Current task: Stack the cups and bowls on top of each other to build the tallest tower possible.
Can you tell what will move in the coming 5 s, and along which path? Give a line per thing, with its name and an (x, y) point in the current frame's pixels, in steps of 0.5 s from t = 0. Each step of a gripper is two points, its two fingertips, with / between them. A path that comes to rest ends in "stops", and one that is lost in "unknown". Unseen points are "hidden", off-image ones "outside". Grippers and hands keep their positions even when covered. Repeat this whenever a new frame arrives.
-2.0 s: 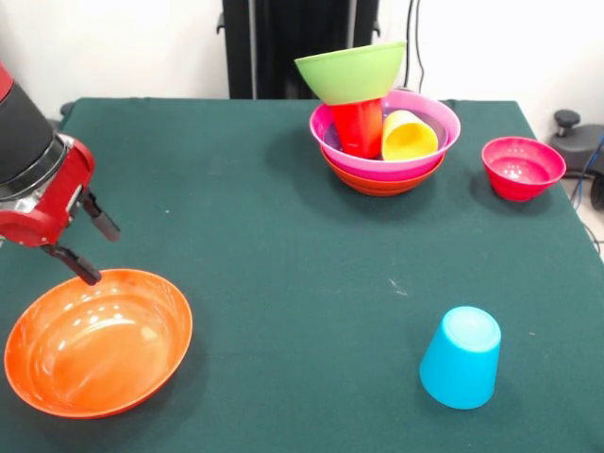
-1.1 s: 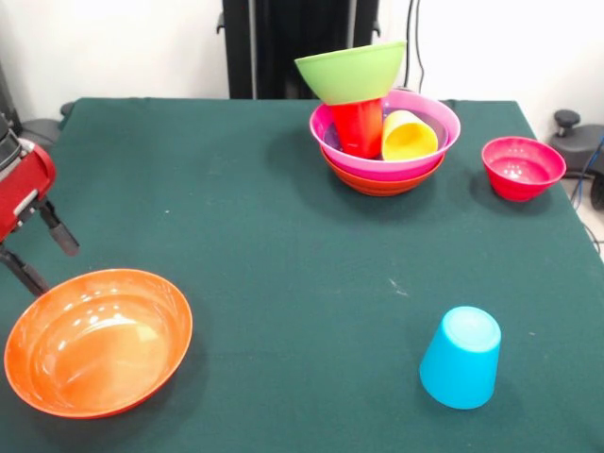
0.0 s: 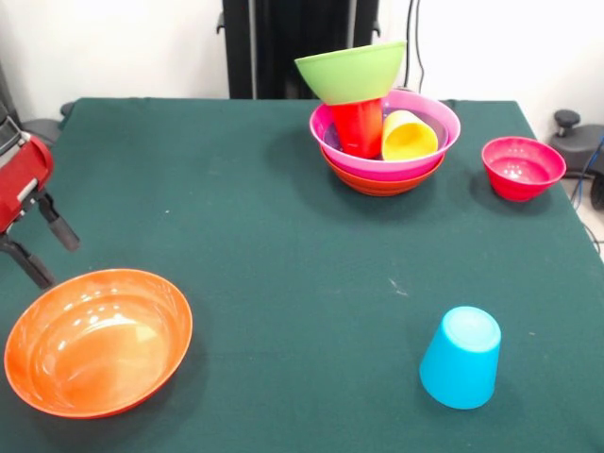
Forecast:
gripper: (78, 249)/(59, 276) (83, 250)/(68, 275) (104, 258)/(92, 283) (130, 268)/(121, 293) (133, 282)/(123, 307) (130, 289)/(119, 315) (130, 278)/(121, 305) (106, 261)/(97, 288) (85, 253)/(74, 280) (82, 252)/(71, 279) (71, 249)/(59, 276)

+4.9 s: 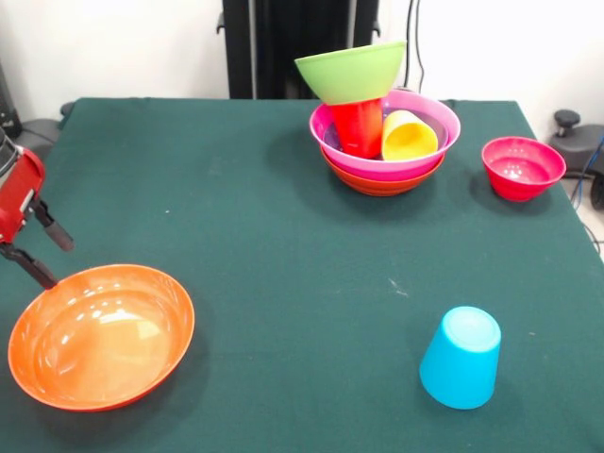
large orange bowl: (101, 338) (101, 338) (101, 338) (101, 338) (101, 338) (102, 340) (102, 340) (112, 345) (118, 353) (70, 326) (36, 194)
gripper: (74, 250)/(62, 277) (72, 250)/(60, 277) (77, 250)/(69, 274) (78, 250)/(73, 272) (85, 259)/(80, 281) (96, 272)/(91, 294) (118, 279)/(114, 301) (137, 283)/(134, 305) (129, 299)/(129, 301) (93, 274)/(93, 274) (40, 145)/(40, 145)

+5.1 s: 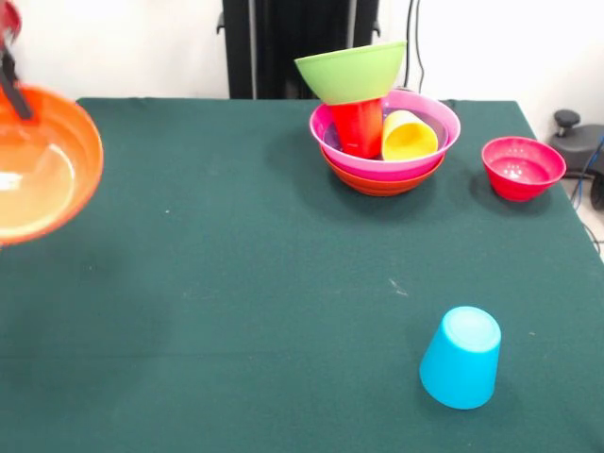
large orange bowl: (30, 163) (68, 101) (149, 79) (199, 54) (253, 39) (325, 28) (311, 21) (268, 11) (265, 7) (281, 11) (302, 21)
gripper: (36, 123)/(36, 123) (92, 57)/(92, 57) (205, 40)/(205, 40) (266, 8)/(266, 8) outside outside outside outside outside outside (354, 6)/(354, 6)

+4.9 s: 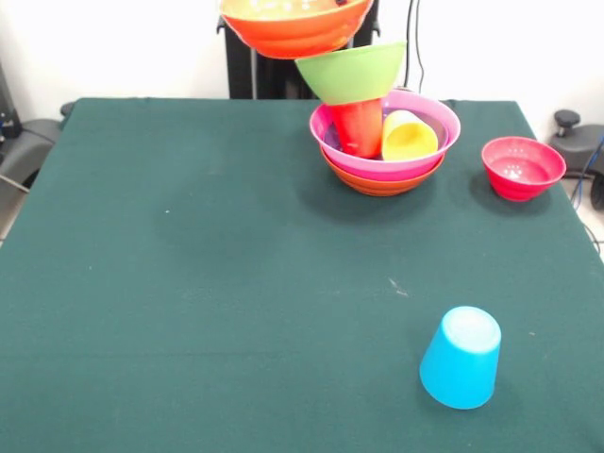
large orange bowl: (296, 20) (312, 24) (305, 24) (308, 13) (331, 9) (344, 10) (349, 15) (353, 16) (353, 10) (350, 2) hidden
gripper: (348, 1)/(348, 1) (361, 9)/(361, 9) (357, 8)/(357, 8) outside outside outside outside outside outside outside outside

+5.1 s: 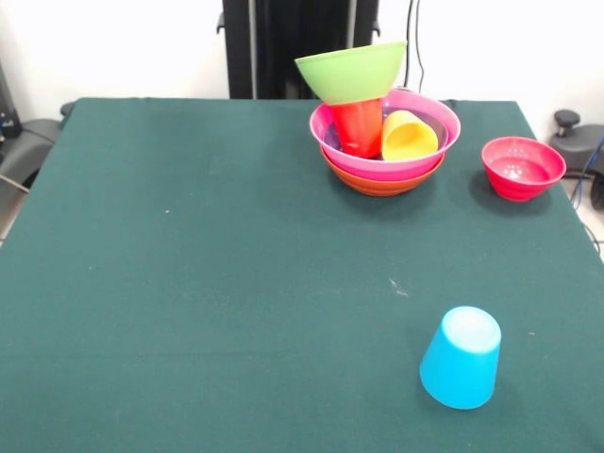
large orange bowl: hidden hidden hidden hidden hidden (342, 18) (309, 54) (309, 55) (315, 53) (340, 57) (351, 55)
green bowl: (352, 74) (352, 74) (352, 74) (352, 74) (352, 74) (352, 74) (329, 91) (330, 90) (329, 92) (348, 90) (356, 89)
gripper: outside outside outside outside outside (382, 19)/(382, 19) (353, 47)/(353, 47) (353, 48)/(353, 48) (361, 45)/(361, 45) (378, 51)/(378, 51) (381, 51)/(381, 51)

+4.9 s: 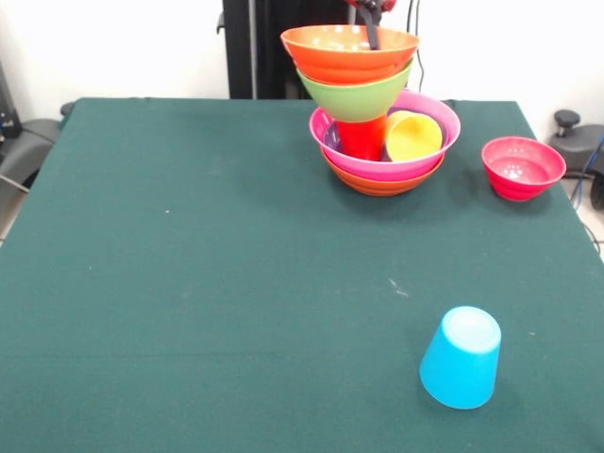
large orange bowl: (350, 56) (353, 53) (367, 47) (372, 46) (375, 45) (367, 44) (354, 41) (354, 40) (347, 38) (332, 35) (326, 34)
green bowl: (356, 89) (359, 88) (366, 86) (368, 86) (369, 87) (362, 88) (351, 75) (351, 75) (348, 75) (340, 77) (337, 79)
yellow cup: (413, 136) (414, 136) (416, 135) (414, 137) (414, 137) (409, 139) stops
gripper: (381, 51)/(381, 51) (383, 50)/(383, 50) (397, 38)/(397, 38) (410, 32)/(410, 32) (415, 29)/(415, 29) (415, 29)/(413, 28) (419, 24)/(402, 22) (424, 18)/(407, 15) (416, 15)/(399, 13) (390, 11)/(373, 9) (383, 5)/(363, 3)

